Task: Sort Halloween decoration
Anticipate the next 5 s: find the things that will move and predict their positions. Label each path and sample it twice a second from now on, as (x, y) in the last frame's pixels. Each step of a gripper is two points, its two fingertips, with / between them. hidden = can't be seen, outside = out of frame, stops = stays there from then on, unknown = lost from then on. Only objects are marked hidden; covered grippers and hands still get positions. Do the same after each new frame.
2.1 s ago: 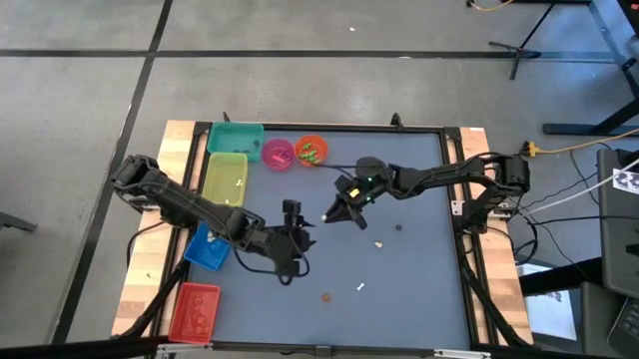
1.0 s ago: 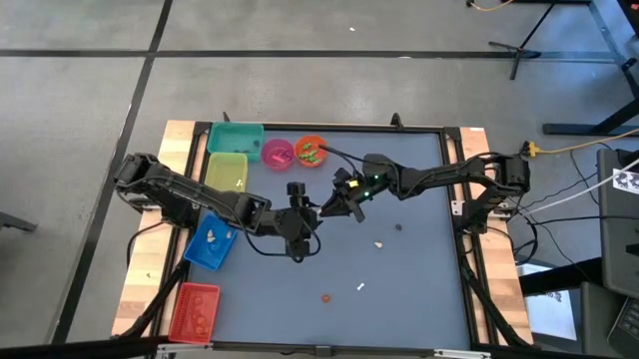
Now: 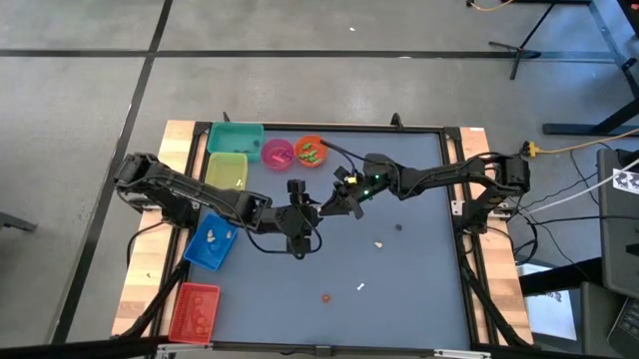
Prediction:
robot's left gripper: (323, 204)/(323, 218) (323, 205)/(323, 216) (323, 205)/(323, 215) (323, 207)/(323, 214) (323, 207)/(323, 213) (323, 207)/(323, 214) (322, 213)/(323, 219) (286, 241)/(287, 247) (231, 235)/(232, 241) (217, 235)/(218, 241) (222, 231)/(223, 237)

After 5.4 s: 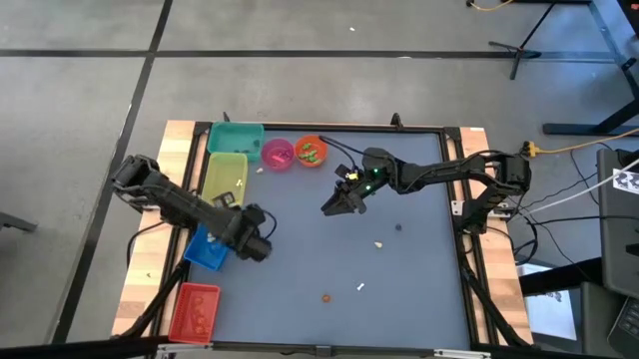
robot's left gripper: (236, 217)/(239, 223) (261, 198)/(262, 203) (262, 168)/(263, 170) (263, 164)/(267, 169) (263, 164)/(266, 169) (262, 171)/(265, 177) (261, 170)/(264, 176) (264, 176)/(267, 180) (267, 180)/(268, 183) (270, 191)/(271, 195) (274, 203)/(274, 205)

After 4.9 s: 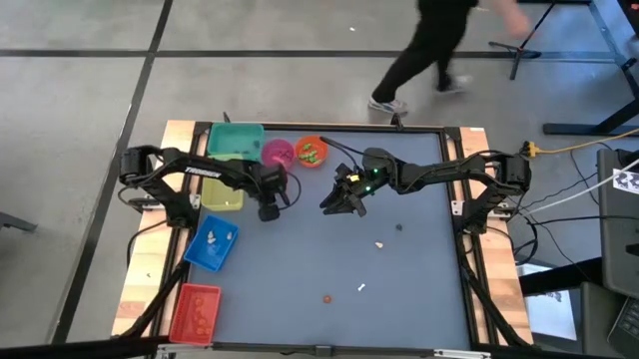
robot's left gripper: (273, 202)/(274, 203) (275, 202)/(275, 204) (284, 201)/(284, 201) (294, 197)/(294, 198) (267, 218)/(267, 219) (223, 239)/(223, 240) (208, 239)/(210, 246) (217, 230)/(221, 238) (265, 251)/(269, 258) (321, 273)/(321, 282) (331, 287)/(330, 300)
robot's right gripper: (323, 212)/(321, 206) (323, 212)/(321, 206) (323, 212)/(321, 206) (325, 214)/(322, 209) (331, 202)/(327, 196) (334, 202)/(329, 197) (334, 203)/(329, 197) (337, 218)/(330, 211) (337, 243)/(329, 235) (339, 253)/(332, 244) (340, 254)/(333, 246)

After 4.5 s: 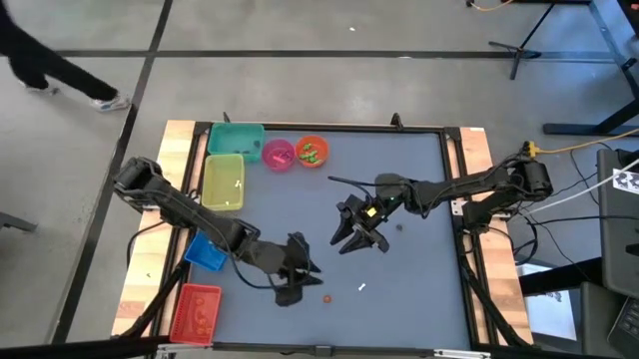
small orange pumpkin: (326, 298) hidden (326, 298) (326, 298) (326, 298) (326, 298) (326, 300) (327, 301) (327, 300) (324, 298) (287, 303)
robot's left gripper: (321, 273)/(321, 282) (331, 287)/(330, 300) (333, 297)/(329, 310) (332, 296)/(328, 309) (331, 297)/(326, 310) (331, 297)/(327, 309) (331, 298)/(327, 307) (330, 300)/(328, 306) (330, 300)/(328, 306) (332, 297)/(330, 303) (293, 302)/(291, 308)

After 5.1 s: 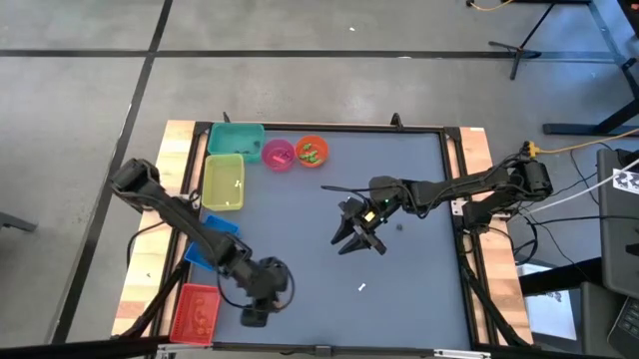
small orange pumpkin: (278, 304) hidden hidden hidden (203, 311) stops
robot's left gripper: (281, 304)/(280, 311) (205, 312)/(206, 318) (197, 310)/(200, 317) (193, 302)/(198, 313) (222, 301)/(227, 312) (272, 278)/(275, 289) (287, 254)/(290, 265) (297, 247)/(300, 259) stops
robot's right gripper: (339, 253)/(332, 243) (339, 252)/(332, 243) (339, 252)/(332, 243) (340, 254)/(334, 245) (340, 254)/(333, 245) (349, 249)/(345, 240) (360, 272)/(355, 262) (364, 280)/(360, 266) (366, 288)/(362, 275) stops

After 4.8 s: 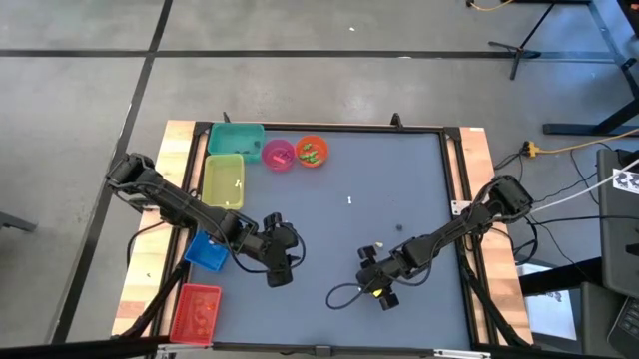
small white bone: hidden hidden hidden hidden hidden (354, 292) (329, 257) (313, 238) (312, 234) stops
robot's left gripper: (298, 246)/(300, 259) (298, 247)/(300, 259) (298, 246)/(300, 259) (298, 246)/(300, 259) (298, 247)/(300, 259) (298, 247)/(300, 259) (308, 248)/(309, 261) (309, 236)/(314, 245) (310, 230)/(316, 238) stops
robot's right gripper: (364, 291)/(360, 279) (365, 292)/(360, 280) (364, 288)/(362, 283) (363, 287)/(362, 284) (363, 286)/(362, 285) (357, 290)/(356, 289) (333, 257)/(333, 255) (317, 239)/(317, 237) (315, 233)/(315, 231) stops

